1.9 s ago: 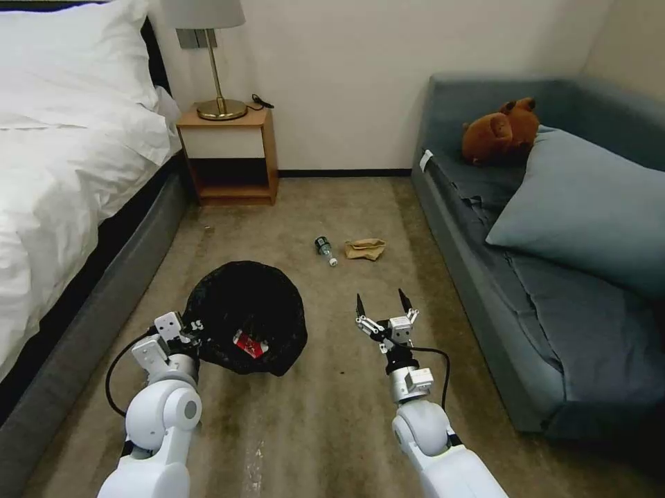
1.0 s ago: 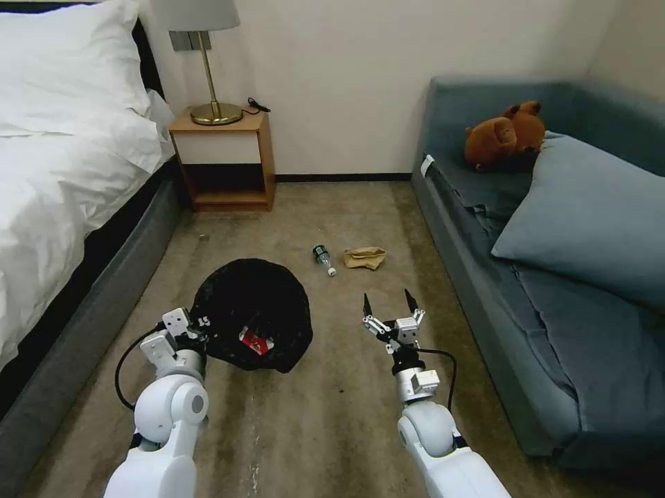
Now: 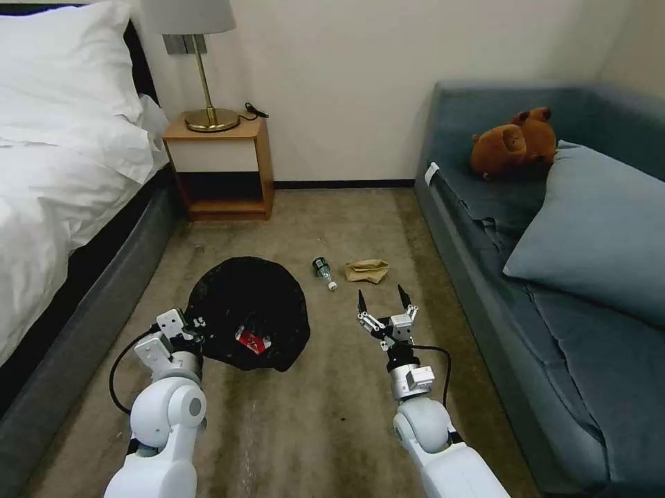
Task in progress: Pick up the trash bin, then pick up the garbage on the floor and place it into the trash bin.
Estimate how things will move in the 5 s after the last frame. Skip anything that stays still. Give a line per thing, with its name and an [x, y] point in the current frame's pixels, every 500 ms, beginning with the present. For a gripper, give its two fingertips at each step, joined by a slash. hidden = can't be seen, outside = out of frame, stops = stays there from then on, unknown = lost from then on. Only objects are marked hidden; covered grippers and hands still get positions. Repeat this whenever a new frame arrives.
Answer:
trash bin with black liner: [248, 313] [248, 313] [244, 314] [241, 314] [238, 313] stops
crumpled brown paper bag: [367, 271] [368, 279] [368, 287] [371, 296] [372, 305] [374, 314] [375, 326] [376, 338] [376, 350] [378, 364] [380, 378]
plastic bottle with green label: [324, 273] [324, 281] [323, 289] [324, 298] [323, 307] [324, 316] [325, 328] [325, 339] [323, 352] [323, 366] [323, 381]
robot's left gripper: [198, 315]/[199, 314] [197, 315]/[198, 314] [193, 317]/[193, 316] [191, 317]/[191, 316] [188, 317]/[189, 317] [188, 317]/[189, 317] [187, 317]/[188, 317] [185, 318]/[186, 318] stops

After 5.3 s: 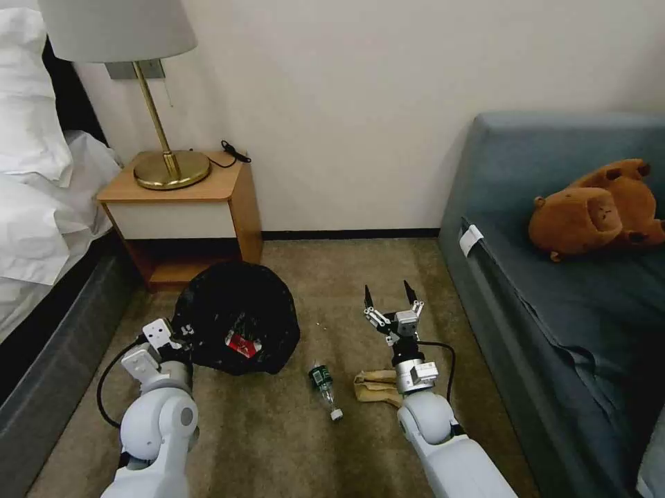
trash bin with black liner: [236, 317] [233, 319] [231, 328] [229, 331] [227, 333] [229, 335] [230, 334] [230, 334] [233, 335] [237, 334] [241, 331]
crumpled brown paper bag: [382, 387] [384, 389] [384, 389] [386, 390] [387, 391] [389, 391] [387, 389] [383, 381] [373, 342] [337, 305] [285, 281]
robot's left gripper: [186, 323]/[186, 322] [180, 322]/[181, 322] [180, 331]/[181, 330] [182, 334]/[183, 333] [180, 336]/[180, 335] [175, 338]/[176, 338] [178, 337]/[179, 337] [178, 338]/[179, 337] [181, 338]/[182, 338] [185, 334]/[185, 334] [190, 333]/[190, 333]
robot's right gripper: [404, 284]/[366, 289] [402, 278]/[363, 292] [372, 314]/[351, 346] [379, 351]/[373, 387] [386, 354]/[385, 390] [396, 358]/[396, 393] [392, 371]/[392, 387] [392, 377]/[392, 378] [382, 345]/[382, 345] [345, 279]/[345, 279] [308, 251]/[307, 251]

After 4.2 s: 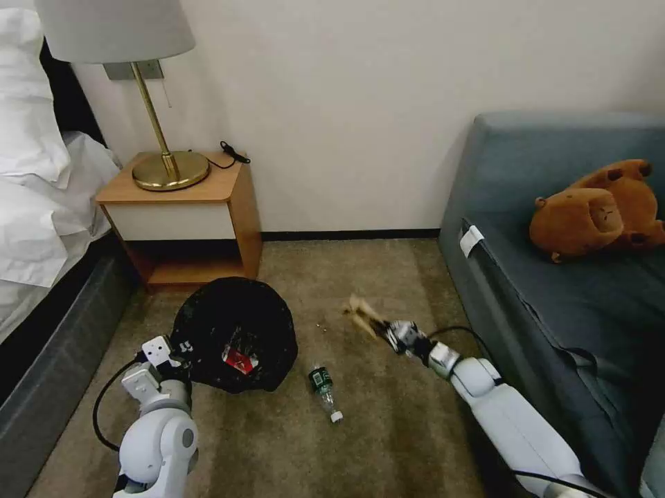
trash bin with black liner: [235, 335] [239, 333] [243, 330] [243, 326] [243, 326] [244, 325] [243, 325] [239, 327] [236, 329] [241, 332] [233, 335]
crumpled brown paper bag: [368, 319] [316, 295] [265, 272] [226, 286] [233, 310] [260, 338] [258, 338] [254, 339] [251, 341] [256, 343] [248, 347]
robot's left gripper: [184, 338]/[185, 337] [186, 332]/[187, 332] [192, 334]/[193, 333] [193, 330]/[194, 330] [194, 330]/[195, 330] [195, 329]/[195, 329] [195, 329]/[196, 329] [187, 330]/[188, 330] [185, 334]/[186, 333] [191, 337]/[191, 336] [182, 341]/[183, 340]
robot's right gripper: [373, 313]/[373, 313] [332, 264]/[331, 264] [286, 255]/[286, 255] [243, 292]/[243, 292] [250, 305]/[244, 314] [263, 291]/[244, 320] [322, 242]/[290, 266] [362, 279]/[329, 291] [350, 347]/[316, 354] [342, 379]/[308, 390] [339, 378]/[307, 392]

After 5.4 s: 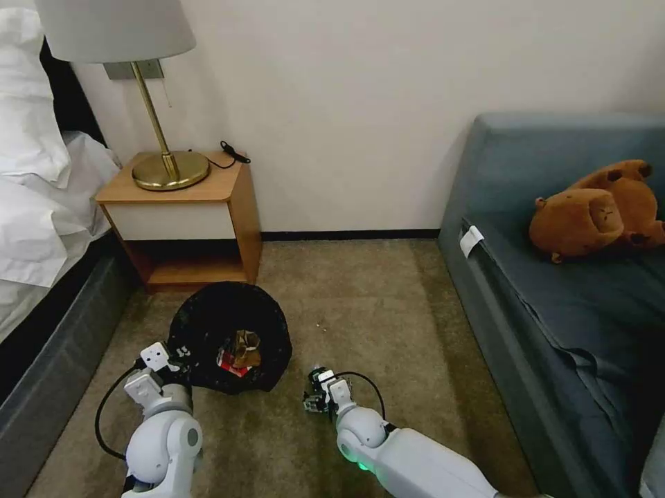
trash bin with black liner: [230, 337] [230, 340] [228, 338] [231, 337] [239, 333] [248, 327] [249, 326] [255, 324] [258, 323] stops
crumpled brown paper bag: [245, 349] [246, 352] [244, 350] [247, 348] [254, 345] [262, 340] [263, 338] [269, 337] [273, 335] stops
plastic bottle with green label: [324, 392] [324, 392] [325, 392] [330, 382] [338, 353] [326, 304] [279, 273] [260, 297] [261, 314] [260, 323] [259, 333]
robot's left gripper: [179, 344]/[180, 343] [178, 347]/[179, 346] [177, 346]/[178, 345] [179, 345]/[180, 345] [189, 338]/[190, 337] [200, 332]/[201, 331] [199, 331]/[200, 330] [207, 328]/[208, 328] stops
robot's right gripper: [337, 379]/[305, 394] [338, 381]/[310, 395] [329, 387]/[319, 392] [329, 384]/[323, 387] [344, 349]/[337, 351] [339, 281]/[331, 282] [280, 276]/[272, 279] [265, 300]/[257, 304] [276, 303]/[247, 318] [284, 288]/[245, 307] [340, 243]/[299, 252]

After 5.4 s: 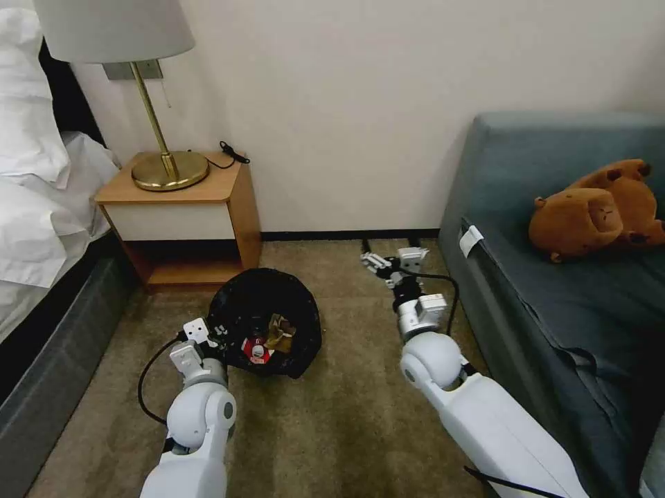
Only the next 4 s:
trash bin with black liner: [264, 323] [245, 319] [226, 315] [214, 316] [210, 321] stops
crumpled brown paper bag: [279, 333] [264, 328] [249, 323] [240, 321] hidden hidden hidden hidden hidden
plastic bottle with green label: [258, 340] [244, 337] [230, 334] [221, 332] hidden hidden hidden hidden hidden
robot's left gripper: [216, 323]/[216, 322] [210, 328]/[211, 328] [183, 329]/[183, 328] [160, 336]/[161, 336] [163, 341]/[164, 340] [162, 349]/[173, 334] [141, 336]/[168, 304] [168, 268]/[212, 263] [211, 279]/[254, 281]
robot's right gripper: [404, 233]/[361, 237] [432, 242]/[388, 242] [450, 261]/[405, 259] [433, 268]/[390, 268] [423, 271]/[380, 273] [424, 274]/[380, 277] [420, 276]/[376, 279] [426, 274]/[382, 276] [423, 289]/[381, 288]

